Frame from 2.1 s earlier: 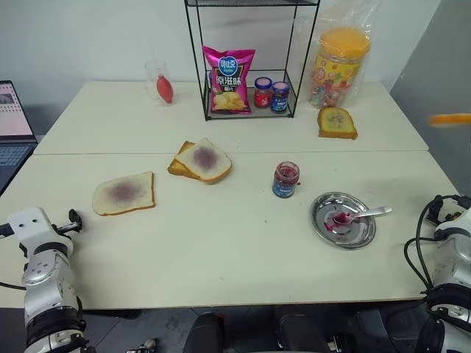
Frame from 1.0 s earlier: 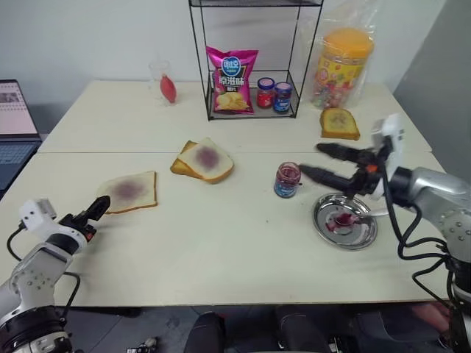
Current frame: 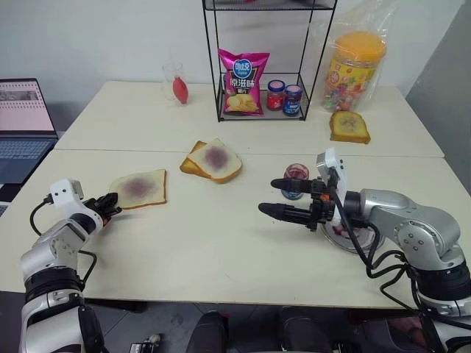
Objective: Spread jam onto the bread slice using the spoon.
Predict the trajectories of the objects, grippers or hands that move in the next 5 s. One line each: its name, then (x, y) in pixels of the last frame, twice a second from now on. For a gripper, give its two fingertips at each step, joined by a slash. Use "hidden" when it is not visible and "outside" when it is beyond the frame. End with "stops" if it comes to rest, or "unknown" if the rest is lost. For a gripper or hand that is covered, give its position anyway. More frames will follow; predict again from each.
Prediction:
white bread slice: (138, 190) (149, 187) (191, 190) (233, 220) (241, 230) (241, 218) (241, 218) (239, 217) stops
metal spoon: (369, 221) (372, 223) (366, 220) (366, 220) (365, 220) (367, 220) (367, 219) (367, 217) (363, 215) (363, 214) (362, 205)
left gripper: (117, 194)/(120, 208) (130, 189)/(128, 193) (182, 172)/(180, 174) (233, 199)/(231, 200) (238, 203)/(236, 201) (242, 195)/(240, 189) (246, 200)/(243, 177) (279, 218)/(276, 181) (293, 224)/(287, 187) (291, 223)/(285, 186) (286, 218)/(278, 182)
right gripper: (258, 207)/(271, 183) (263, 204)/(276, 181) (282, 209)/(294, 187) (294, 219)/(306, 197) (297, 221)/(310, 201) (302, 221)/(317, 203) (330, 223)/(345, 213) (372, 223)/(378, 232) (380, 195)/(384, 213) (380, 197)/(381, 209) (380, 186)/(382, 196)

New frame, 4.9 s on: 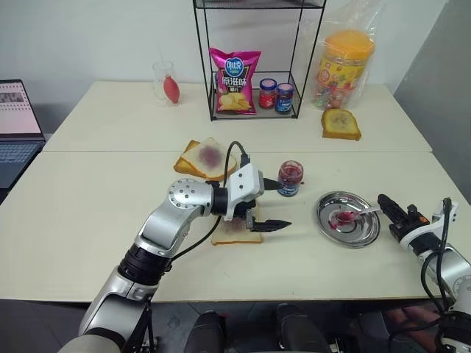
metal spoon: (362, 213) (361, 173) (337, 171) (313, 168) (297, 168) (299, 165) (300, 162) (300, 161) (304, 154) (307, 153) (299, 143)
left gripper: (291, 223)/(285, 186) (264, 200)/(253, 168) (262, 196)/(249, 166) (260, 193)/(245, 164) (260, 190)/(244, 162) (262, 190)/(246, 162) (263, 190)/(248, 162) (263, 190)/(247, 161) (263, 190)/(247, 161) (262, 191)/(247, 163) (255, 197)/(244, 166)
right gripper: (380, 196)/(381, 205) (383, 149)/(384, 158) (348, 147)/(351, 155) (314, 146)/(318, 151) (292, 148)/(298, 152) (299, 143)/(303, 149) (306, 138)/(309, 146) (306, 136)/(310, 145) (313, 130)/(316, 139) (319, 130)/(322, 139) (318, 115)/(320, 126)

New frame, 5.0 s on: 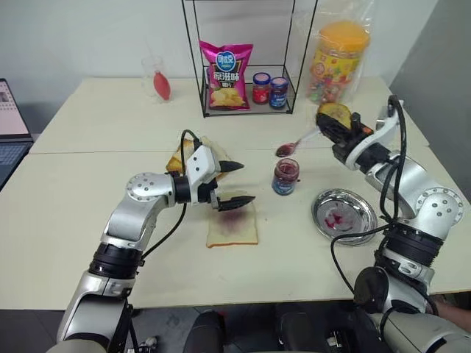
metal spoon: (299, 143) (244, 187) (235, 201) (238, 196) (239, 194) (230, 213) (239, 190) (238, 200) (235, 202) (235, 202) (250, 198)
left gripper: (255, 197)/(244, 166) (232, 236)/(218, 206) (213, 263)/(195, 235) (214, 258)/(196, 230) (215, 254)/(198, 227) (215, 254)/(199, 227) (216, 252)/(200, 224) (214, 258)/(199, 230) (214, 267)/(199, 238) (212, 269)/(198, 240) (218, 267)/(206, 236)
right gripper: (318, 115)/(320, 126) (248, 155)/(252, 163) (234, 173)/(238, 179) (233, 169)/(238, 176) (237, 165)/(242, 172) (224, 186)/(230, 192) (233, 165)/(238, 171) (239, 168)/(244, 175) (236, 172)/(241, 179) (235, 172)/(240, 179) (251, 168)/(255, 175)

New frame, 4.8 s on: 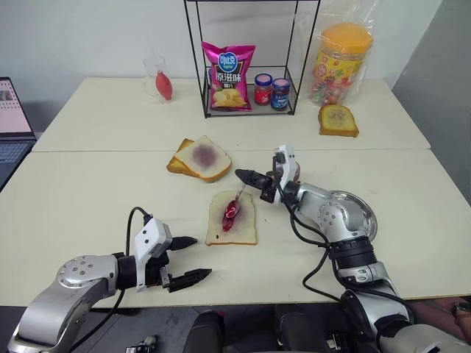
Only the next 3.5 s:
metal spoon: (236, 201) (270, 194) (303, 188) (339, 196) (361, 215) (358, 214) (360, 215) (362, 215)
left gripper: (212, 270)/(198, 240) (228, 263)/(219, 229) (243, 255)/(240, 218) (264, 248)/(263, 209) (281, 243)/(280, 205) (283, 240)/(279, 203) (277, 230)/(272, 194) (203, 196)/(185, 170)
right gripper: (235, 171)/(240, 178) (274, 164)/(278, 172) (312, 156)/(316, 166) (354, 168)/(357, 179) (378, 194)/(380, 206) (369, 193)/(372, 207) (378, 188)/(386, 210) (384, 194)/(409, 189)

